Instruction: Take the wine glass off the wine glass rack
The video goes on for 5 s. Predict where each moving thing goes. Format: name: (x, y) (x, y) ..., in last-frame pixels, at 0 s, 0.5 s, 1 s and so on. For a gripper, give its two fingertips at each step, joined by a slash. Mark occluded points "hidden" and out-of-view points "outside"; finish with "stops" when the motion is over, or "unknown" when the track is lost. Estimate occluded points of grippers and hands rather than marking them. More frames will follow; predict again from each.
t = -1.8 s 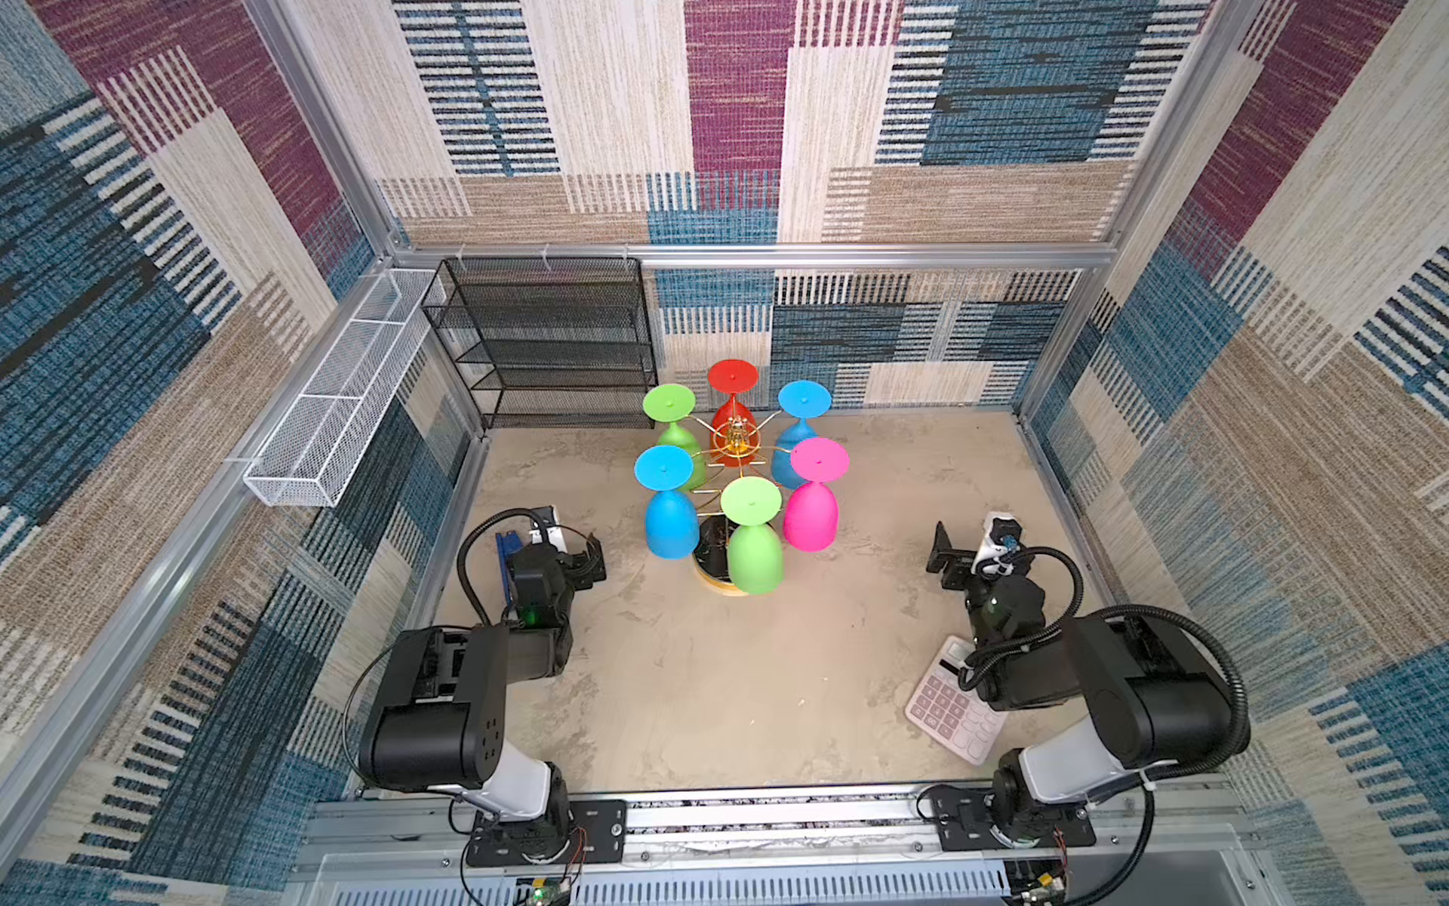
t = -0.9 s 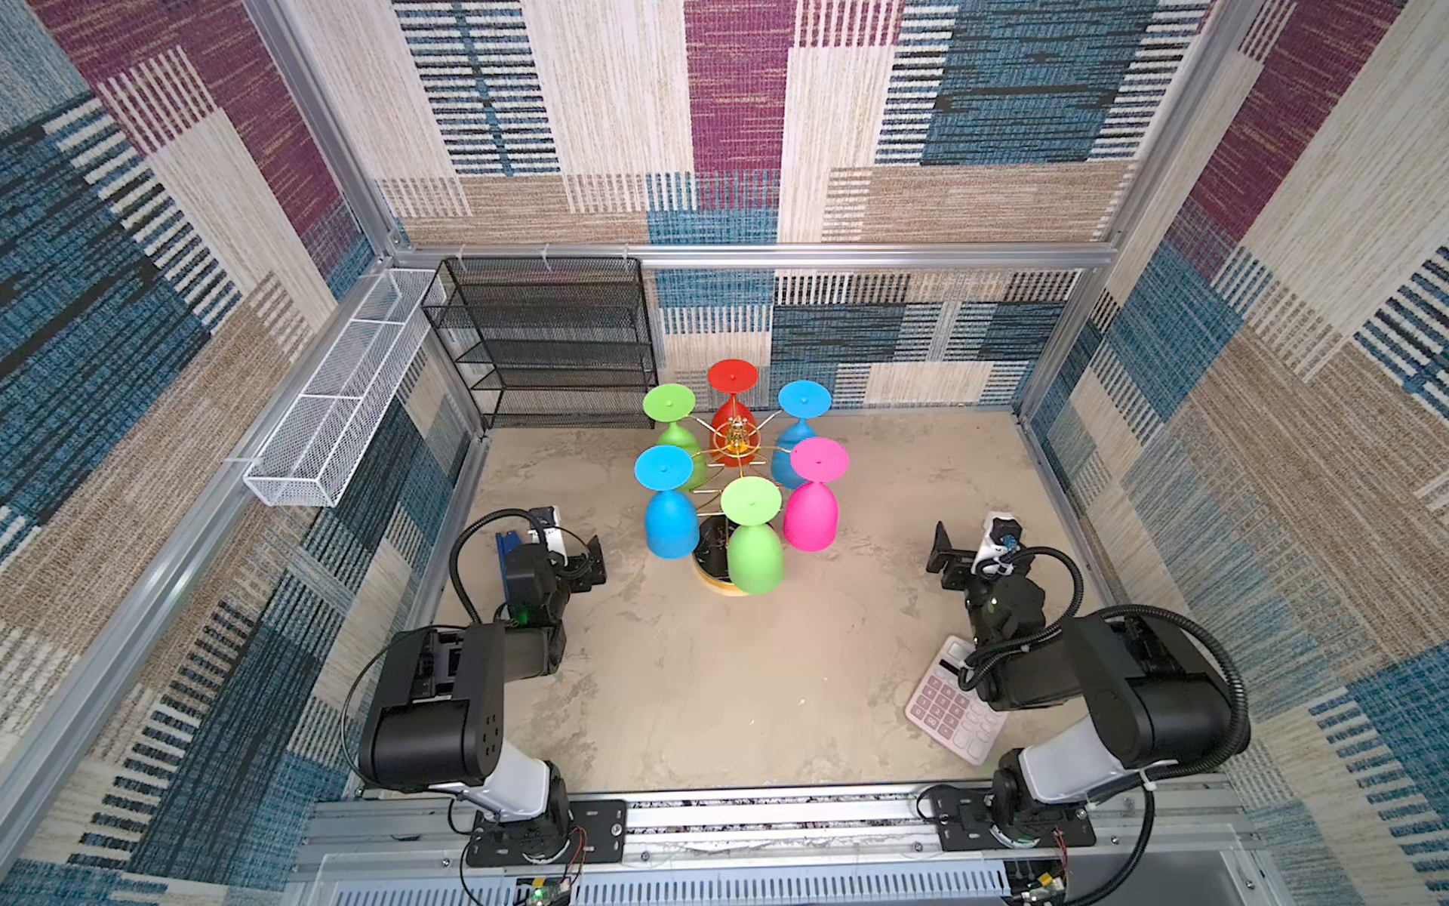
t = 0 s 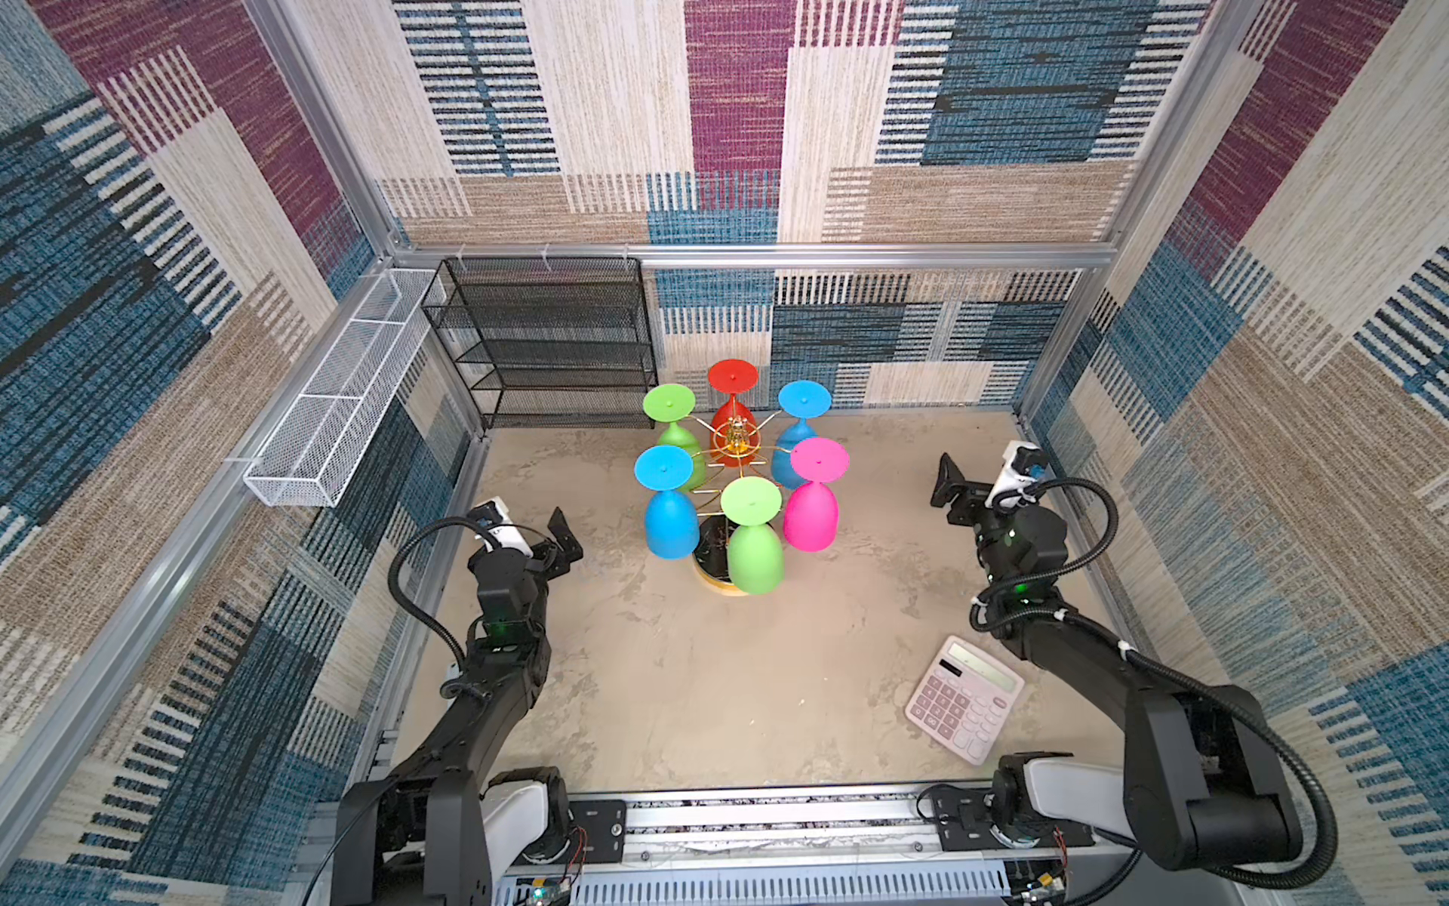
pink wine glass: (813, 498) (813, 498) (813, 498) (814, 498) (814, 491) (811, 479) (802, 470) (797, 467) (797, 464) stops
red wine glass: (733, 414) (733, 414) (733, 414) (733, 414) (733, 414) (733, 414) (727, 413) (716, 411) (710, 410) stops
blue wine glass: (799, 437) (799, 437) (799, 437) (799, 437) (798, 436) (795, 433) (791, 430) (783, 424) (779, 421) stops
robot's left gripper: (502, 535)/(558, 511) (506, 485)/(559, 469) (539, 490)/(589, 483) (542, 491)/(593, 486) stops
robot's right gripper: (944, 456)/(1003, 465) (913, 479)/(928, 484) (861, 469)/(866, 476) (841, 458)/(844, 465) (839, 453)/(840, 456) (839, 449)/(839, 451) (830, 440)/(830, 442) (823, 436)/(823, 438) (825, 432)/(825, 434) (811, 427)/(812, 429) (804, 429)/(805, 430)

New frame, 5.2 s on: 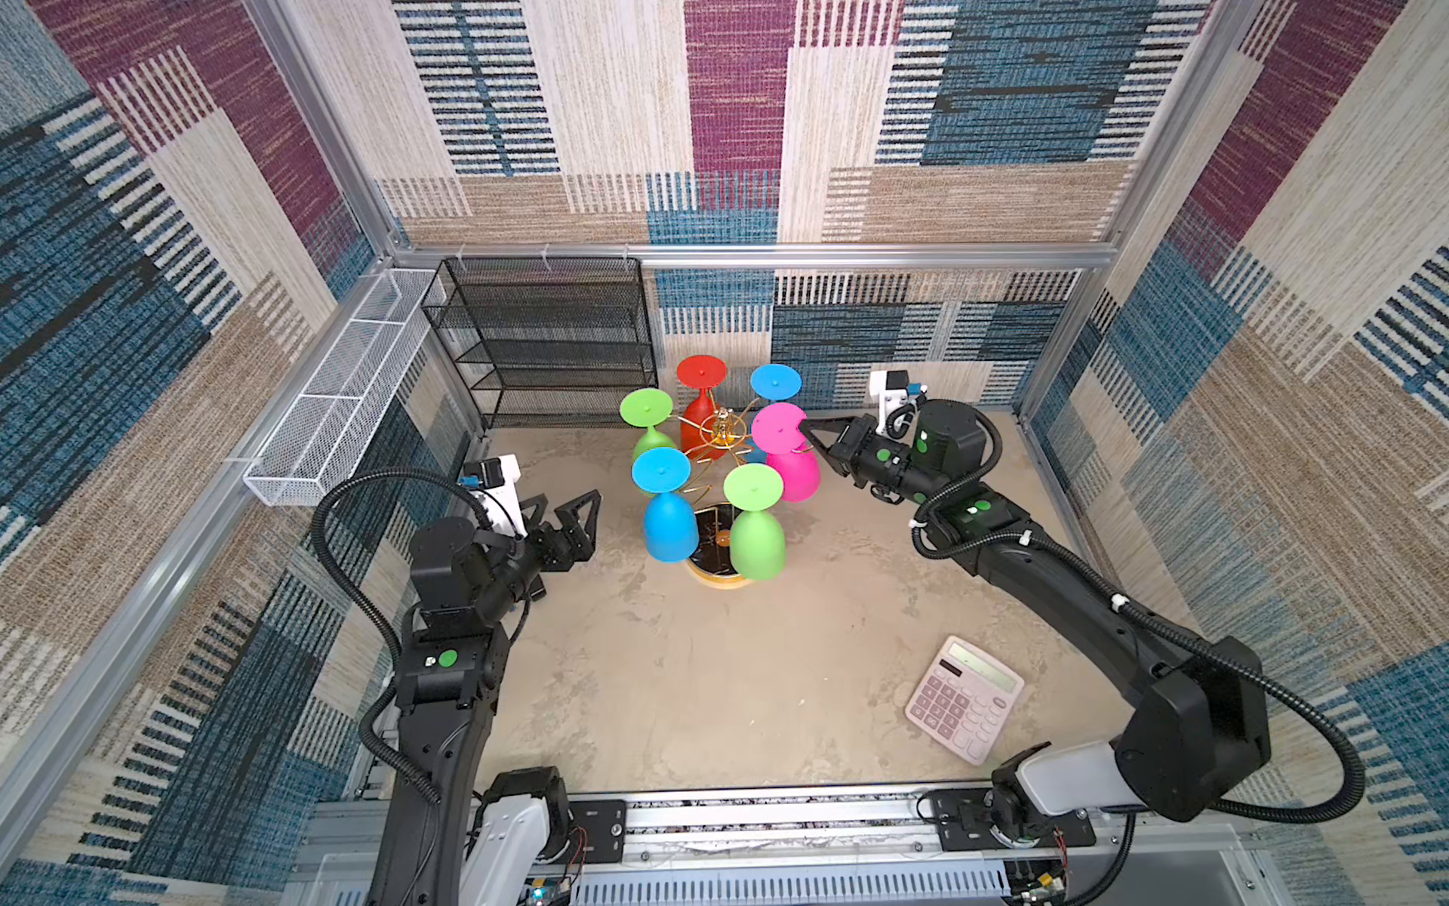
pink wine glass: (788, 455) (781, 460) (790, 471) (826, 478) (879, 434) (854, 399) (818, 407) (812, 406) (809, 405) (794, 394) (792, 394)
robot's left gripper: (545, 499)/(596, 494) (546, 499)/(597, 495) (547, 499)/(598, 495) (548, 487)/(596, 484) (637, 446)/(660, 448) (740, 430)/(755, 434) (790, 405)/(799, 411) (805, 415)/(808, 418) (799, 407)/(800, 407) (787, 390)/(788, 390) (782, 387)/(782, 386)
robot's right gripper: (800, 425)/(801, 426) (793, 431)/(794, 432) (807, 446)/(808, 447) (849, 456)/(850, 458) (914, 419)/(916, 419) (865, 403)/(866, 402) (837, 418)/(838, 417) (832, 411)/(833, 410) (833, 423)/(854, 404) (826, 452)/(878, 403) (780, 432)/(832, 379)

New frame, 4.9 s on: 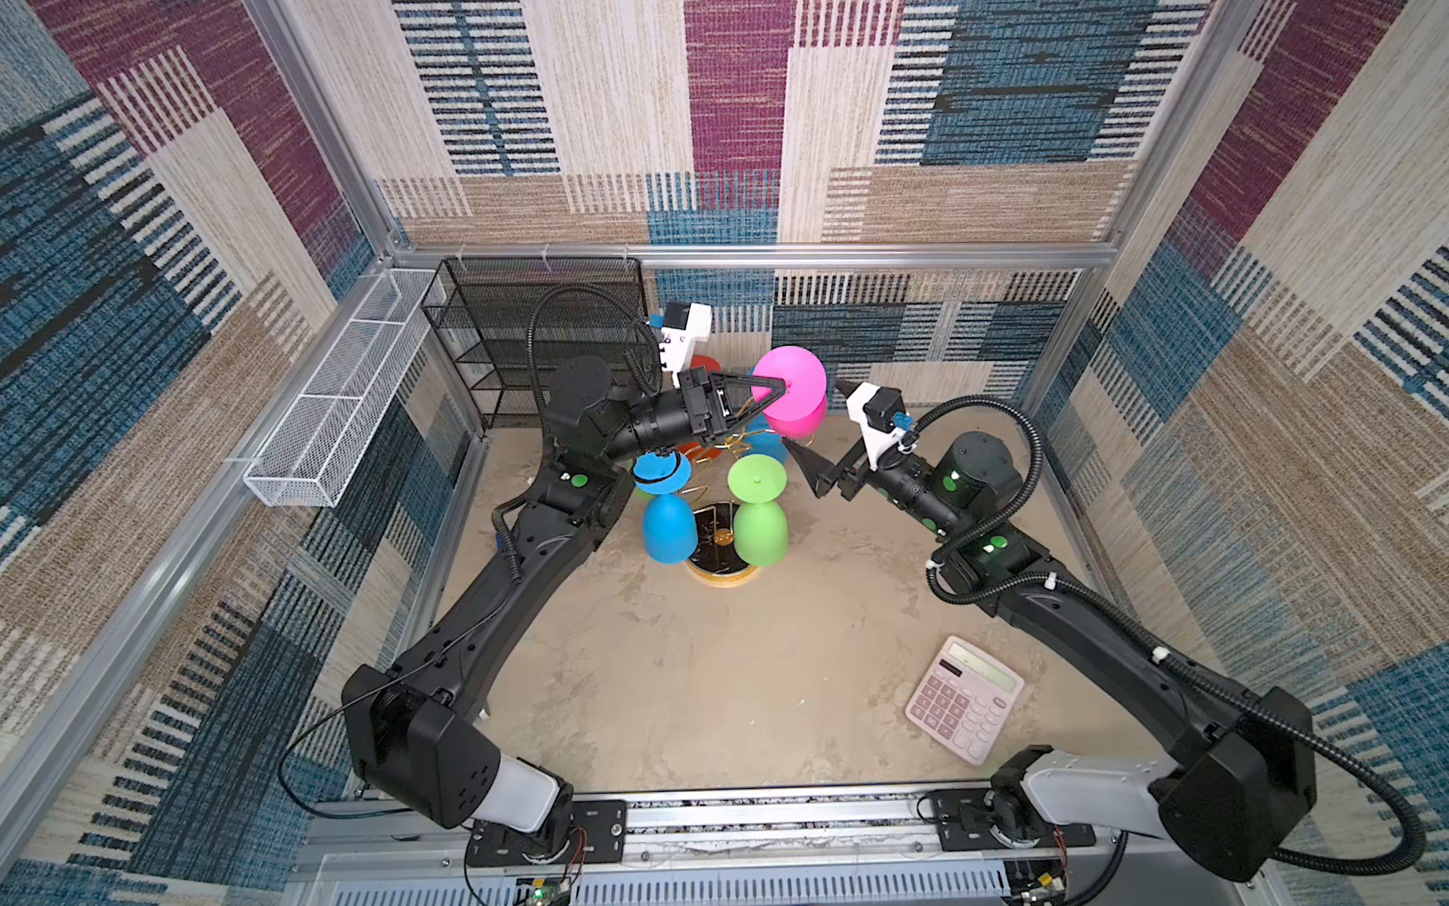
pink wine glass: (792, 394) (792, 396) (791, 393) (798, 381) (809, 384) (810, 404) (808, 422) (806, 439) (804, 439) (807, 421) (790, 417)
robot's left gripper: (783, 387)/(783, 386) (780, 390)/(780, 389) (775, 387)/(775, 386) (755, 383)/(753, 374) (715, 374)/(733, 379) (720, 379)/(741, 405) (742, 367)/(759, 400) (764, 376)/(775, 402) (768, 383)/(768, 384) (757, 373)/(759, 376) (712, 379)/(714, 381)
robot's right gripper: (785, 437)/(837, 383) (766, 418)/(818, 366) (760, 417)/(802, 373) (768, 408)/(809, 370) (791, 404)/(834, 374) (788, 434)/(828, 409) (787, 455)/(826, 432) (780, 463)/(818, 440) (781, 465)/(819, 443) (783, 457)/(832, 425) (861, 425)/(902, 405)

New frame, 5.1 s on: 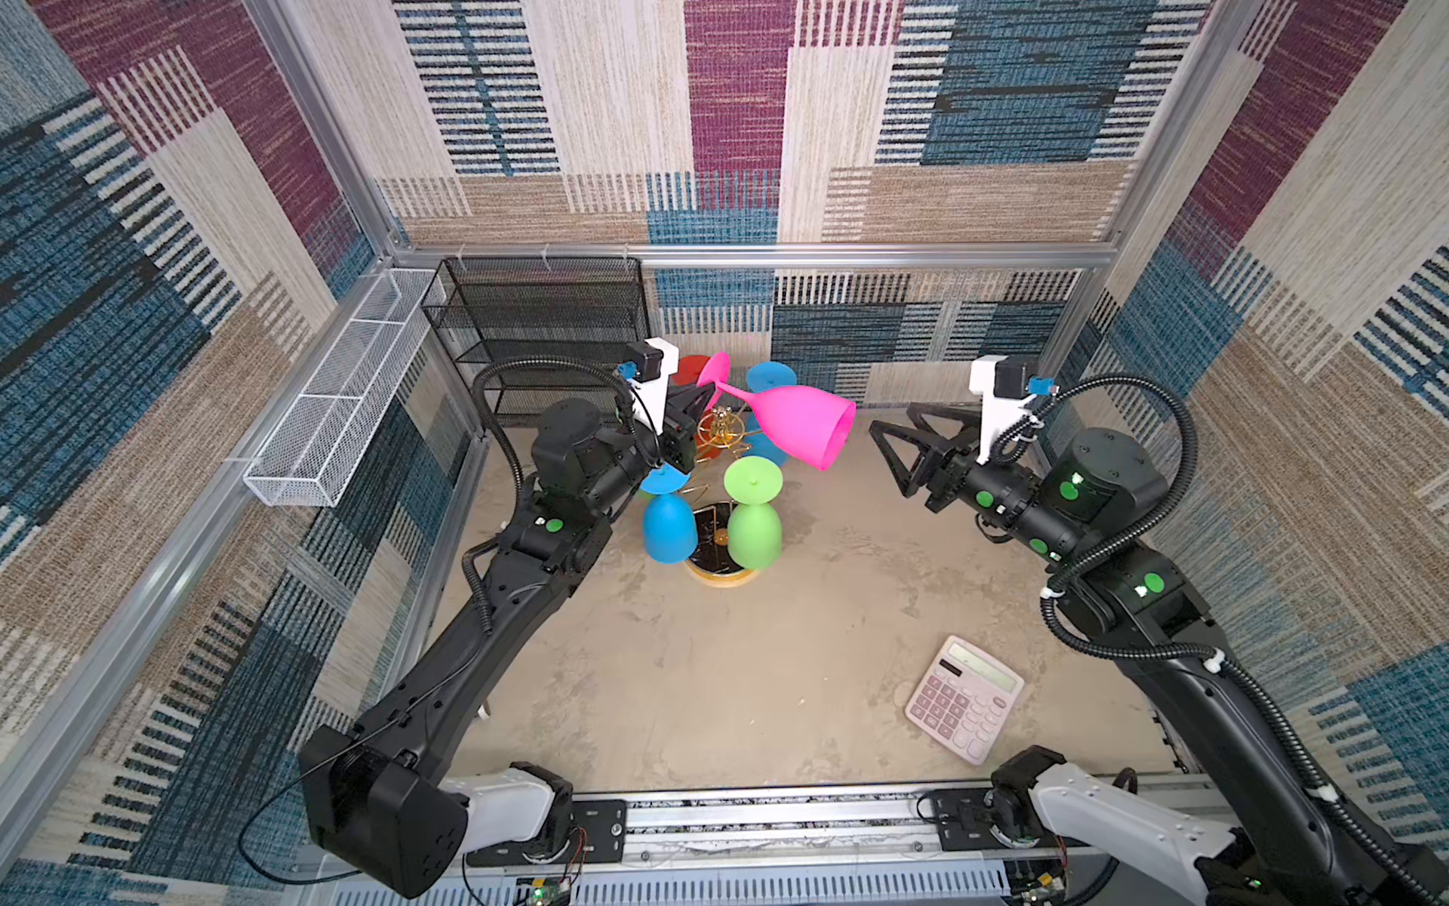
pink wine glass: (786, 417) (792, 424) (792, 424) (870, 388) (887, 417) (865, 442) (849, 454) (835, 466) stops
robot's left gripper: (710, 385)/(712, 386) (716, 396)/(718, 397) (717, 399)/(720, 400) (628, 389)/(664, 397) (550, 431)/(597, 431) (525, 470)/(578, 465) stops
robot's right gripper: (871, 426)/(906, 410) (843, 428)/(865, 420) (831, 421)/(833, 421) (912, 381)/(916, 381) (925, 422)/(929, 422) (892, 442)/(896, 442) (870, 446)/(874, 445) (862, 455)/(865, 454) (853, 455)/(862, 452) (844, 436)/(869, 431) (864, 426)/(892, 427)

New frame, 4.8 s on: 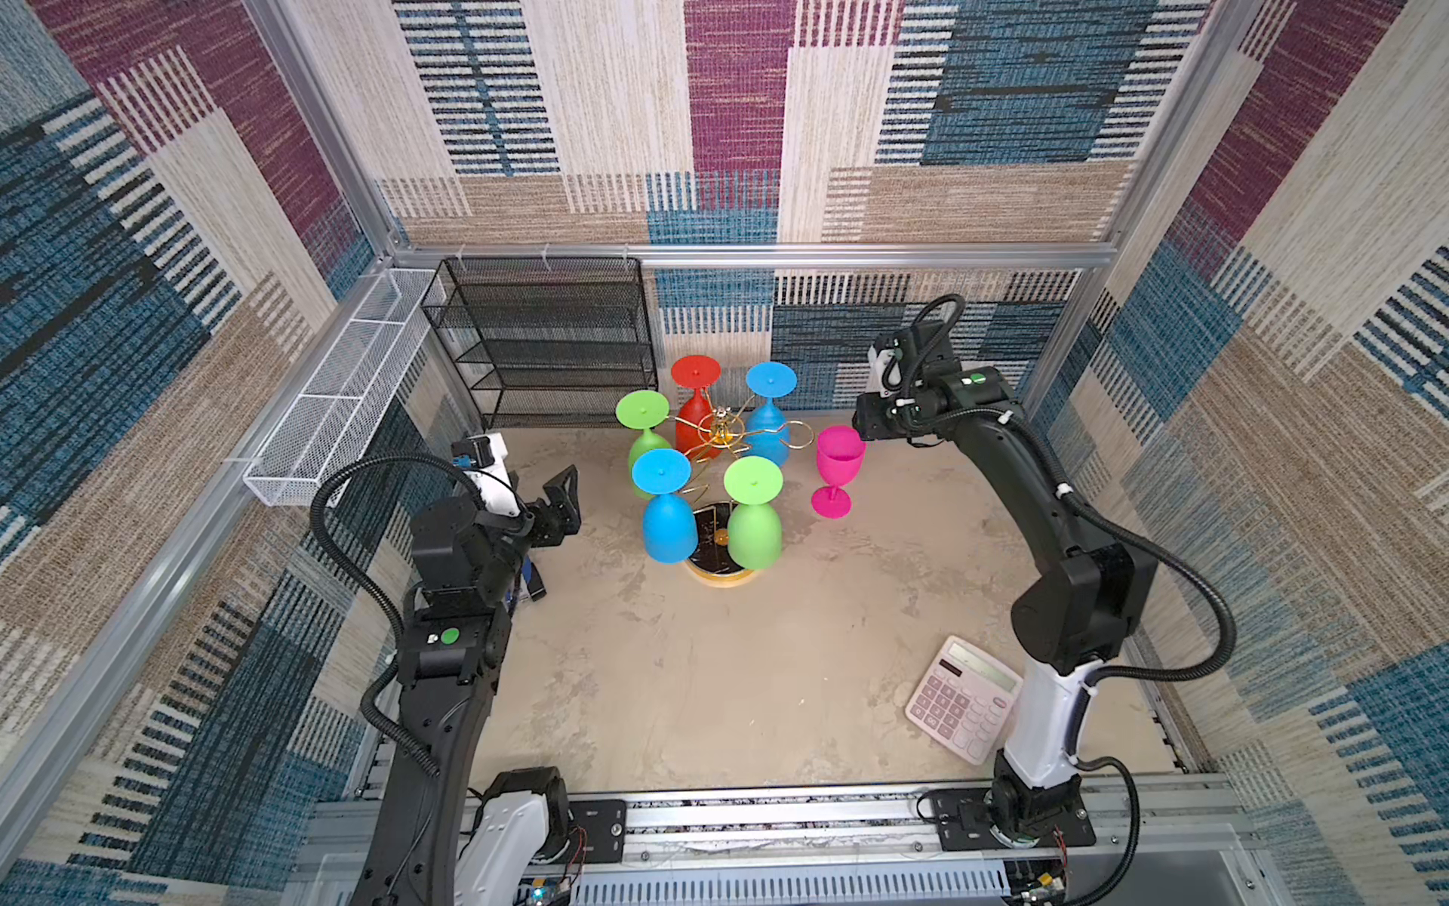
green wine glass: (754, 516) (754, 516) (754, 516) (754, 516) (754, 516) (752, 496) (757, 491) (756, 484) (749, 479) stops
robot's right gripper: (856, 422)/(885, 420) (860, 459)/(880, 462) (794, 483)/(808, 485) (780, 483)/(792, 488) (769, 482)/(776, 485) (771, 480)/(773, 481) (774, 477)/(775, 477) (773, 469)/(773, 470) (767, 461)/(768, 462) (763, 454)/(764, 455) (754, 457)/(755, 458)

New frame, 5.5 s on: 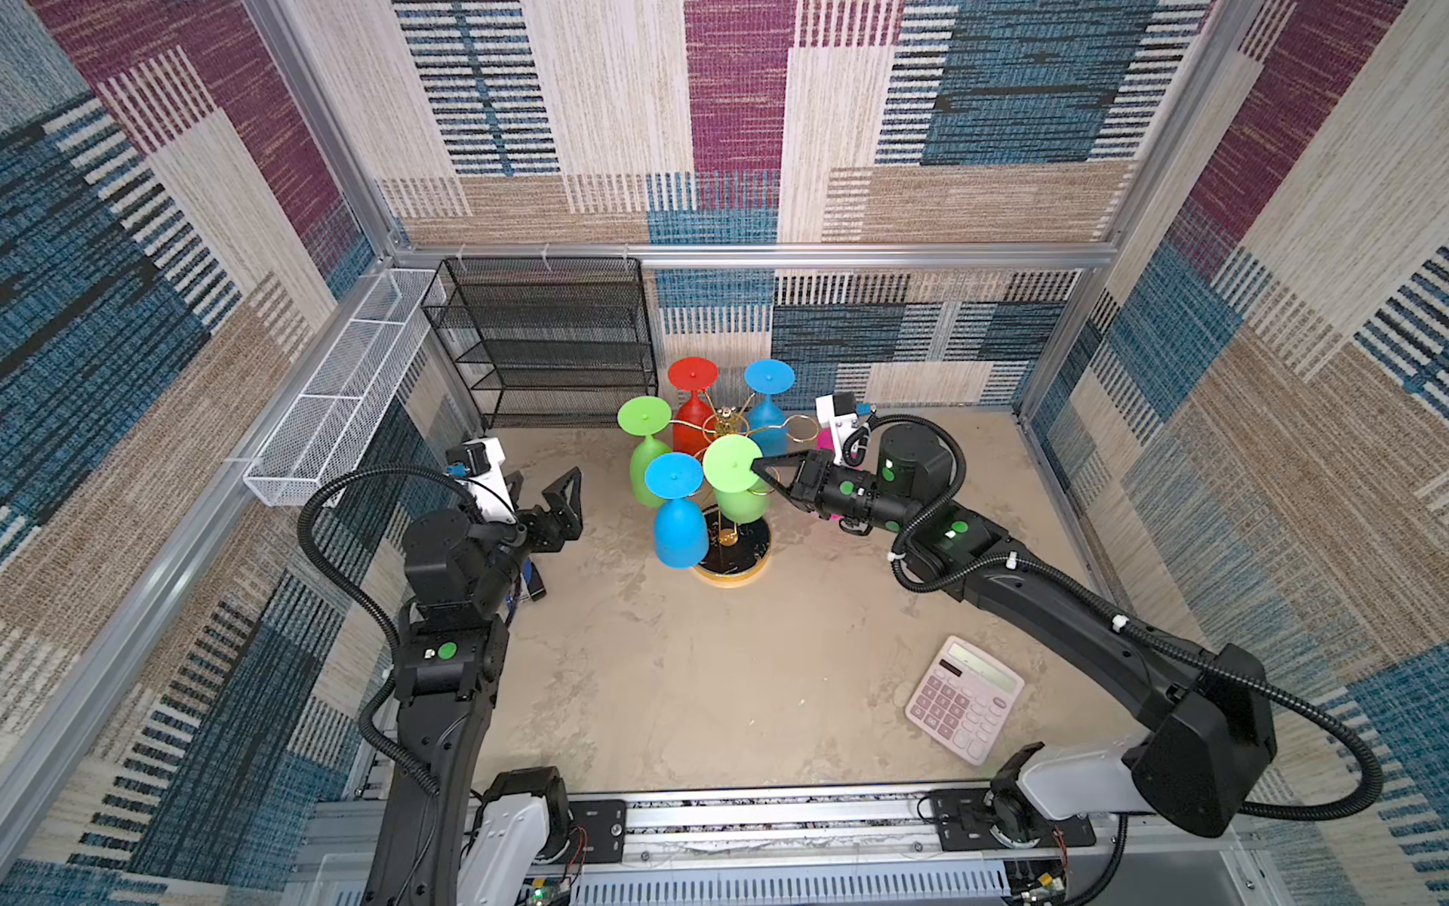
green wine glass: (738, 482) (746, 498) (776, 503) (814, 496) (852, 473) (860, 449) (848, 440) (836, 431) (826, 424) stops
robot's left gripper: (521, 475)/(577, 471) (521, 476)/(577, 472) (522, 477)/(577, 472) (522, 468)/(575, 463) (542, 448)/(585, 449) (600, 440)/(622, 442) (676, 442)/(690, 447) (744, 433)/(756, 438) (795, 433)/(803, 439) (814, 434)/(815, 435) (815, 423)/(815, 424)
robot's right gripper: (753, 464)/(755, 465) (756, 484)/(758, 484) (789, 496)/(790, 497) (839, 492)/(840, 493) (867, 471)/(868, 472) (875, 450)/(876, 451) (870, 425)/(872, 425) (846, 434)/(848, 434) (839, 439)/(840, 438) (840, 436)/(842, 435) (845, 442)/(868, 428)

